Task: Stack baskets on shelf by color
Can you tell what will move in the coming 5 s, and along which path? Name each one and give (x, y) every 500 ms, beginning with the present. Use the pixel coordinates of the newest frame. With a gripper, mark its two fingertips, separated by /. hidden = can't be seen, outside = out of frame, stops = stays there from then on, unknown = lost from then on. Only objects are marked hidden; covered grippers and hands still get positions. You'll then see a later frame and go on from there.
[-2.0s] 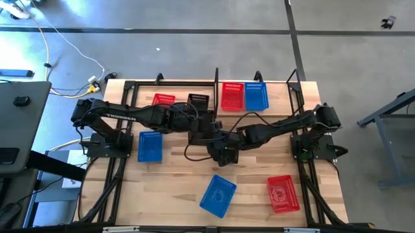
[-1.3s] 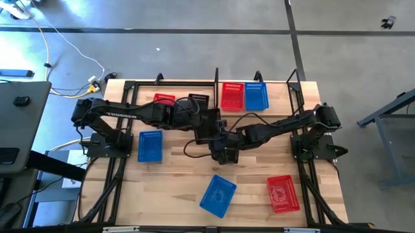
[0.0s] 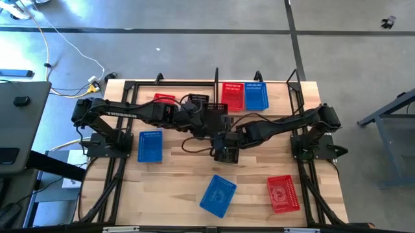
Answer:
black plastic basket: (215, 120) (222, 124) (234, 121) (256, 111) (275, 99) (283, 98) (283, 98) stops
robot's left gripper: (196, 124)/(200, 126) (193, 111)/(197, 114) (189, 104)/(192, 109) (189, 103)/(191, 108) (187, 98)/(190, 103) stops
robot's right gripper: (215, 136)/(215, 136) (221, 138)/(221, 138) (229, 137)/(229, 137) (251, 125)/(251, 125) (273, 114)/(273, 114) (284, 113)/(284, 113) (282, 115)/(282, 115) (283, 113)/(283, 113) (282, 114)/(282, 114) (282, 113)/(282, 112) (285, 111)/(285, 107)

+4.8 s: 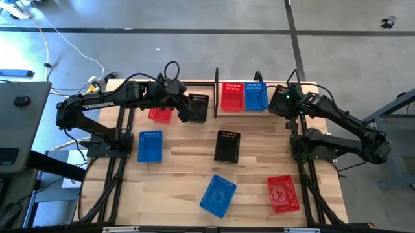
robot's left gripper: (190, 98)/(193, 103) (190, 98)/(193, 102) (190, 98)/(194, 102) (191, 98)/(194, 102) (191, 99)/(194, 103) (190, 96)/(193, 101) (185, 87)/(189, 92) (178, 78)/(182, 83) (174, 76)/(178, 81) stops
robot's right gripper: (284, 112)/(284, 109) (281, 114)/(282, 111) (284, 122)/(285, 119) (286, 120)/(287, 117) (286, 117)/(288, 114) (272, 97)/(275, 95) (274, 90)/(277, 89) (274, 93)/(277, 92) (274, 94)/(277, 93) (271, 96)/(274, 95) (271, 92)/(274, 91)

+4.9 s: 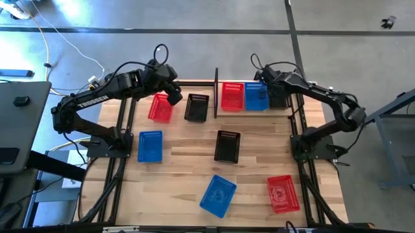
red plastic basket: (161, 108) (161, 108) (161, 108) (161, 108) (161, 108) (162, 108) (162, 108) (162, 108) (165, 103) (171, 102) (177, 109)
robot's left gripper: (174, 76)/(178, 81) (171, 88)/(174, 93) (166, 101)/(169, 105) (152, 97)/(156, 100) (150, 101)/(154, 103) (150, 104)/(154, 105) (151, 108)/(155, 109) (153, 108)/(154, 108) (155, 102)/(155, 102) (162, 98)/(162, 98) (169, 106)/(169, 106)
robot's right gripper: (273, 91)/(276, 91) (261, 95)/(264, 94) (248, 110)/(251, 109) (244, 125)/(247, 123) (241, 124)/(243, 122) (238, 123)/(240, 121) (237, 123)/(240, 121) (235, 122)/(237, 120) (234, 125)/(236, 122) (232, 124)/(233, 121) (220, 127)/(221, 124)

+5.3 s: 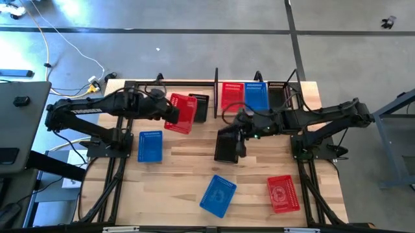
red plastic basket: (181, 113) (184, 116) (188, 119) (189, 120) (190, 123) (194, 130) (198, 130) (201, 129) (205, 130) (212, 133) (223, 122)
robot's left gripper: (172, 112)/(172, 112) (178, 118)/(178, 118) (178, 118)/(178, 118) (179, 119)/(179, 119) (180, 123)/(180, 123) (184, 130)/(184, 130) (191, 131)/(191, 131) (193, 132)/(193, 132) (192, 129)/(195, 130) (190, 121)/(194, 124) (187, 109)/(191, 113)
robot's right gripper: (219, 136)/(220, 132) (218, 136)/(218, 132) (215, 124)/(215, 119) (203, 134)/(202, 130) (199, 149)/(198, 145) (197, 150)/(196, 146) (202, 148)/(201, 144) (205, 145)/(205, 144) (206, 143)/(206, 143) (211, 148)/(211, 148) (218, 142)/(218, 142)

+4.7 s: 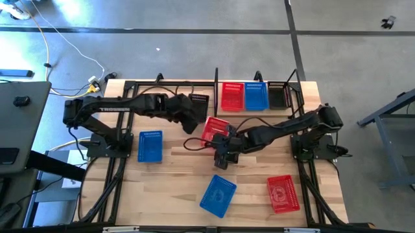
red plastic basket: (215, 133) (228, 114) (239, 91) (240, 77) (234, 84) (232, 90) (231, 93) stops
robot's left gripper: (189, 116)/(193, 120) (187, 106)/(191, 110) (187, 103)/(191, 107) (188, 103)/(191, 107) (188, 103)/(191, 107) (188, 104)/(191, 108) (188, 104)/(191, 108) (188, 104)/(191, 108) (188, 104)/(191, 108) (187, 107)/(189, 112) (178, 115)/(180, 120)
robot's right gripper: (214, 148)/(214, 148) (224, 134)/(224, 134) (242, 103)/(242, 103) (242, 89)/(242, 89) (238, 97)/(238, 97) (235, 103)/(235, 103) (234, 104)/(234, 104) (233, 103)/(233, 100) (237, 105)/(237, 101) (232, 134)/(233, 131) (214, 154)/(215, 150)

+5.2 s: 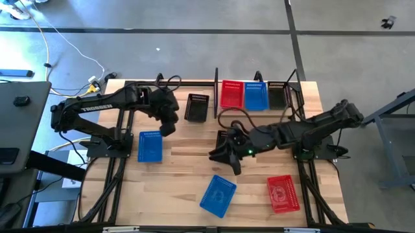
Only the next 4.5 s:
blue plastic basket: (218, 196) (218, 196) (218, 196) (218, 196) (218, 196) (218, 196) (218, 197) (219, 198) (228, 196) (237, 173)
robot's right gripper: (210, 158)/(210, 154) (209, 187)/(210, 184) (208, 200)/(209, 197) (219, 199)/(220, 196) (222, 197)/(225, 196) (231, 201)/(235, 201) (228, 202)/(235, 202) (228, 201)/(232, 201) (238, 201)/(239, 201) (250, 174)/(250, 174)

